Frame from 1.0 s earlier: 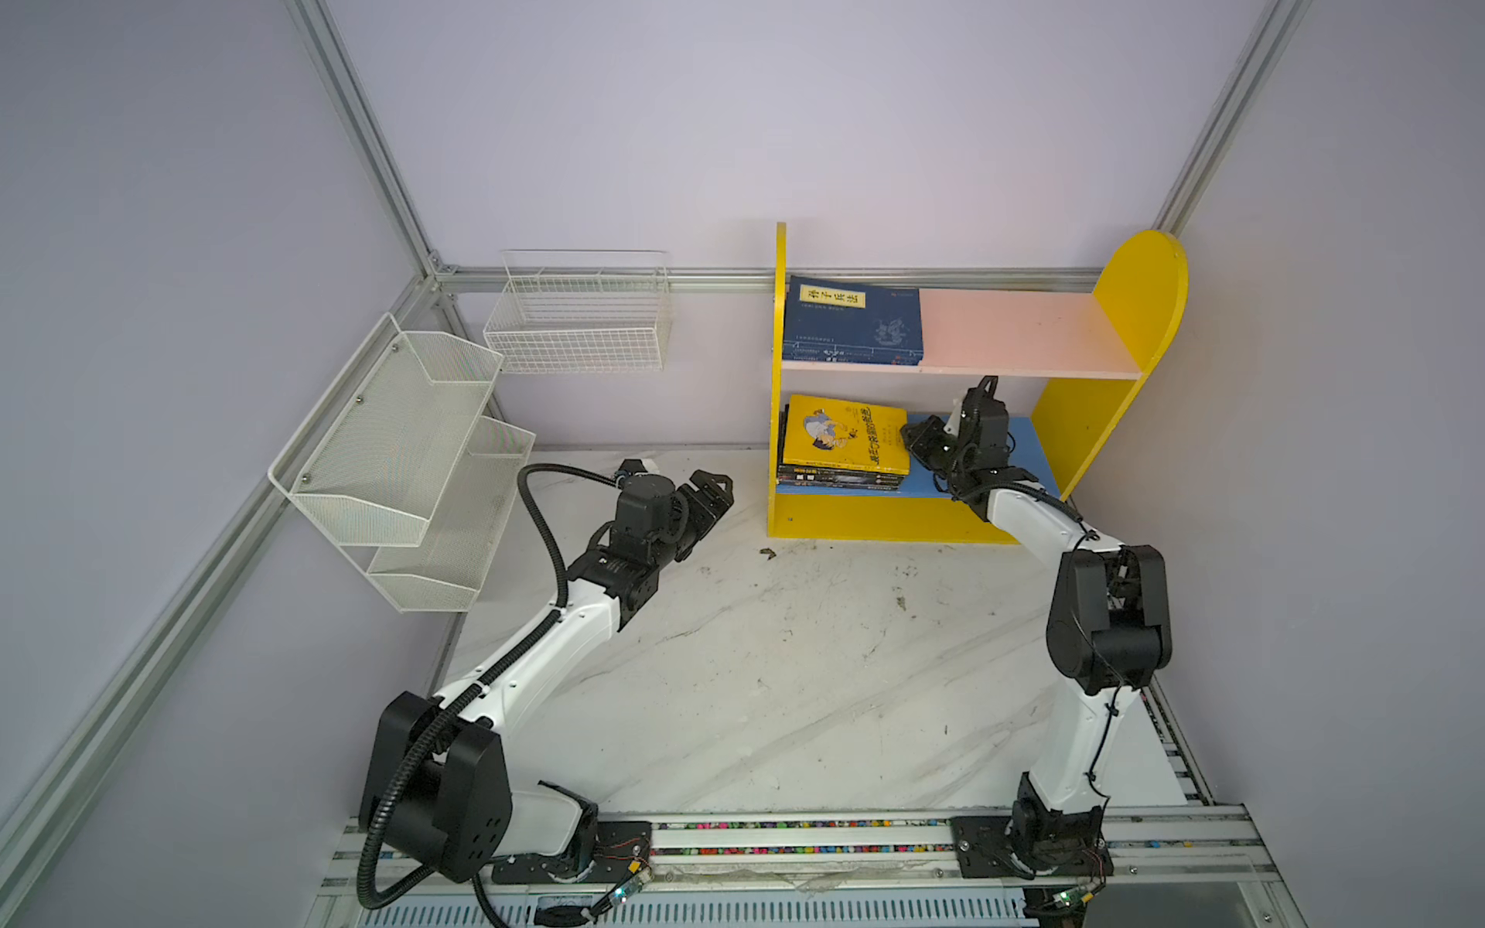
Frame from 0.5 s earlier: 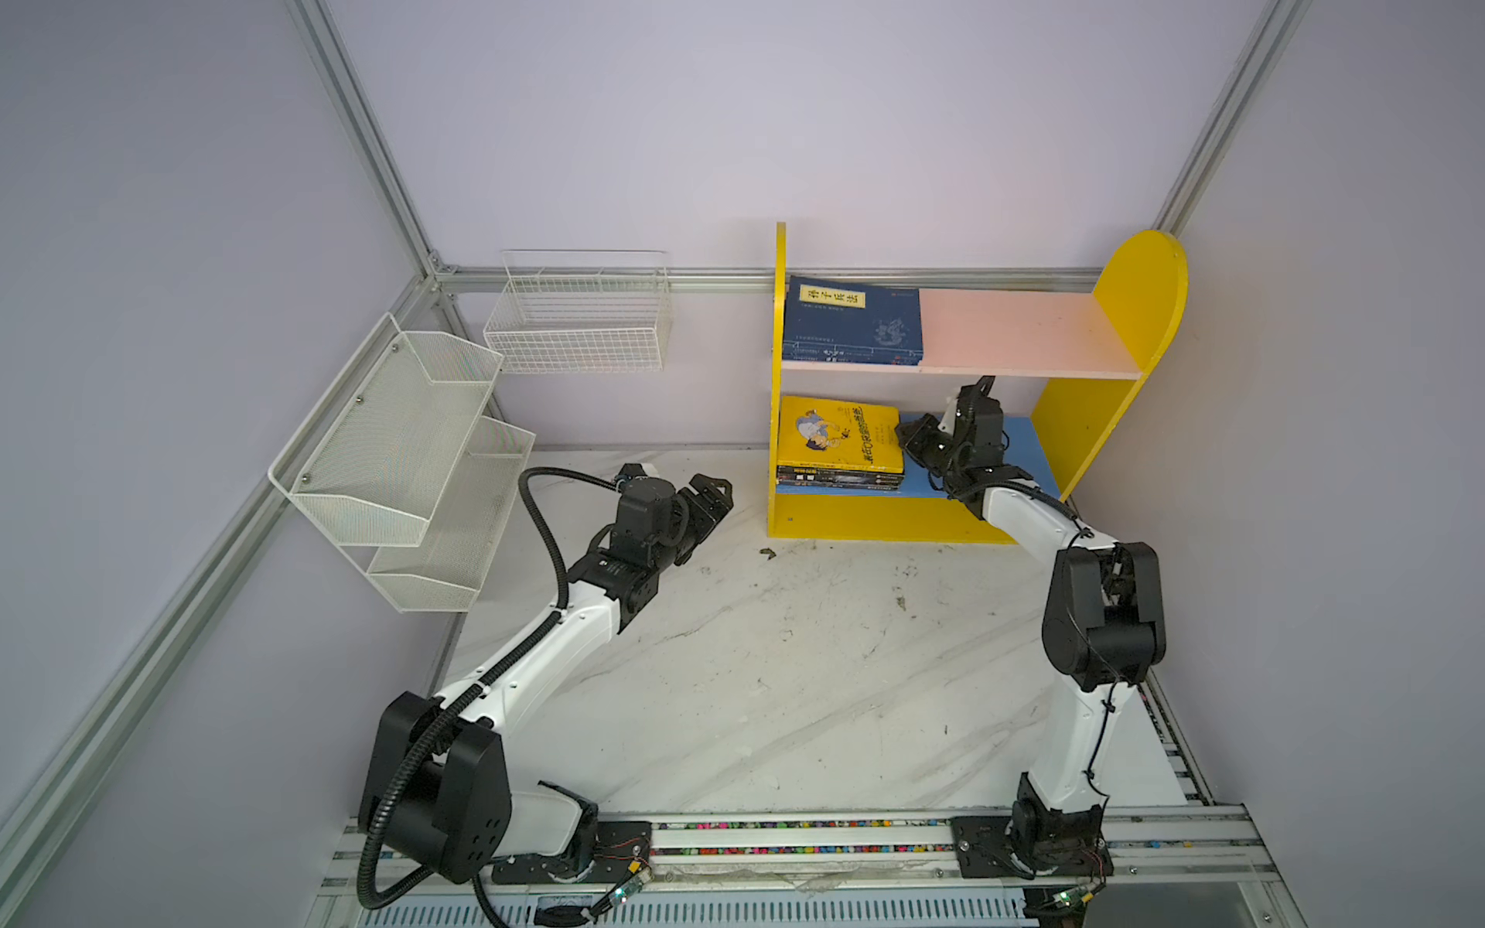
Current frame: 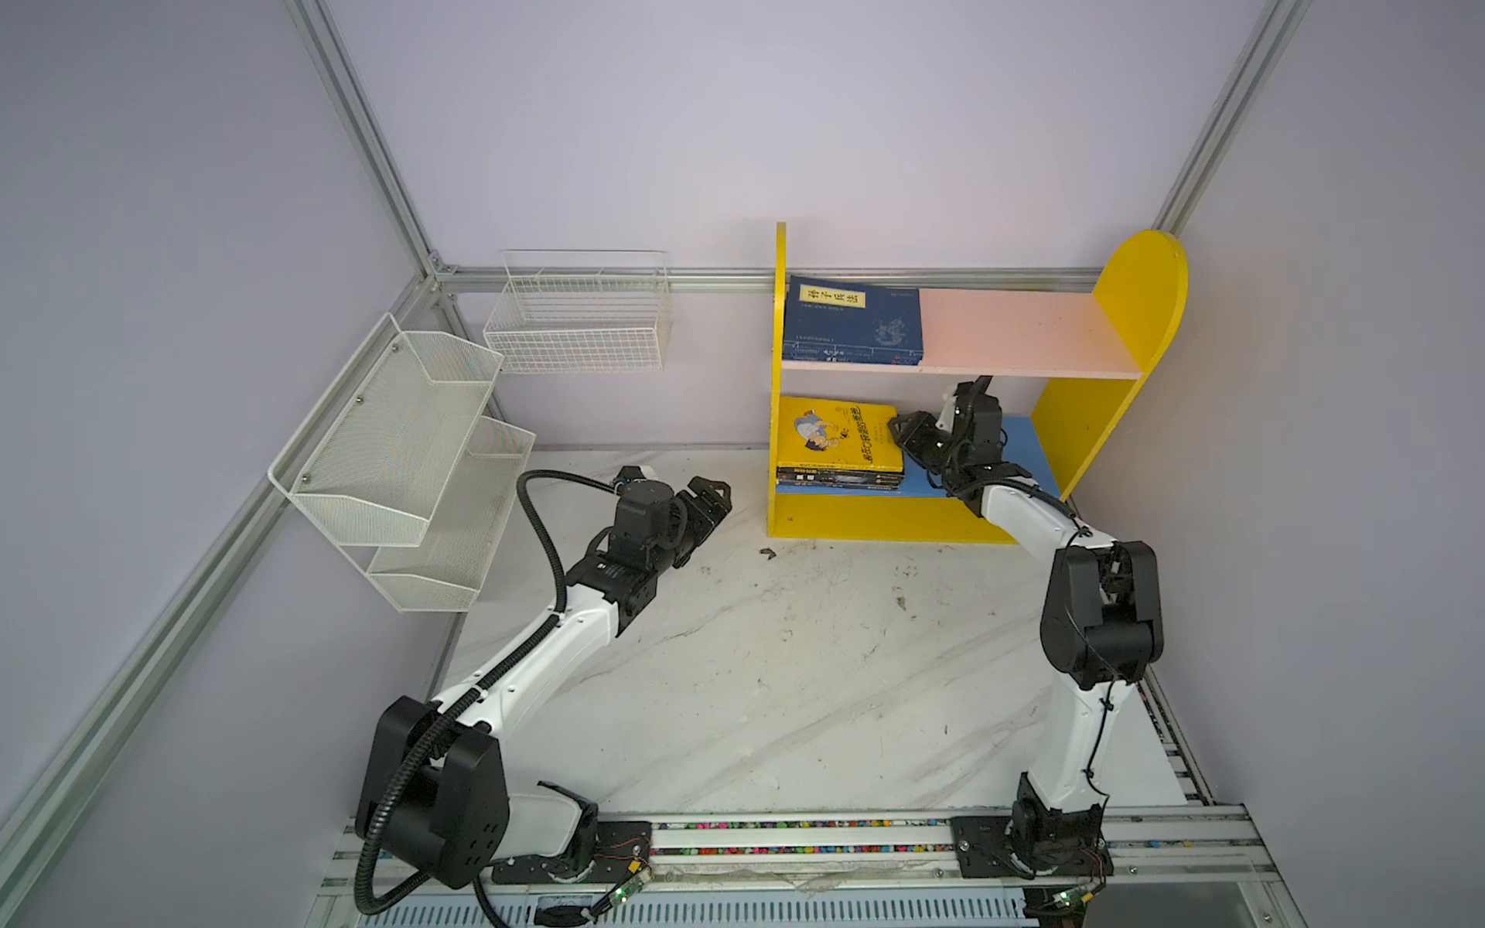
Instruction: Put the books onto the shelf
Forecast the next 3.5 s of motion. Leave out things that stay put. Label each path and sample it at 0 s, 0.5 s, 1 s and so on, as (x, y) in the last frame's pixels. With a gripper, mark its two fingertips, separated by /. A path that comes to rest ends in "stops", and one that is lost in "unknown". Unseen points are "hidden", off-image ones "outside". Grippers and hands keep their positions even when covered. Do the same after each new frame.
robot's left gripper: (697, 524)/(727, 487) (633, 521)/(678, 488) (557, 559)/(618, 549) (549, 586)/(607, 573) stops
robot's right gripper: (891, 420)/(903, 431) (925, 428)/(954, 454) (983, 531)/(1032, 565) (1010, 531)/(1061, 567) (990, 546)/(1045, 569) (959, 524)/(1013, 536) stops

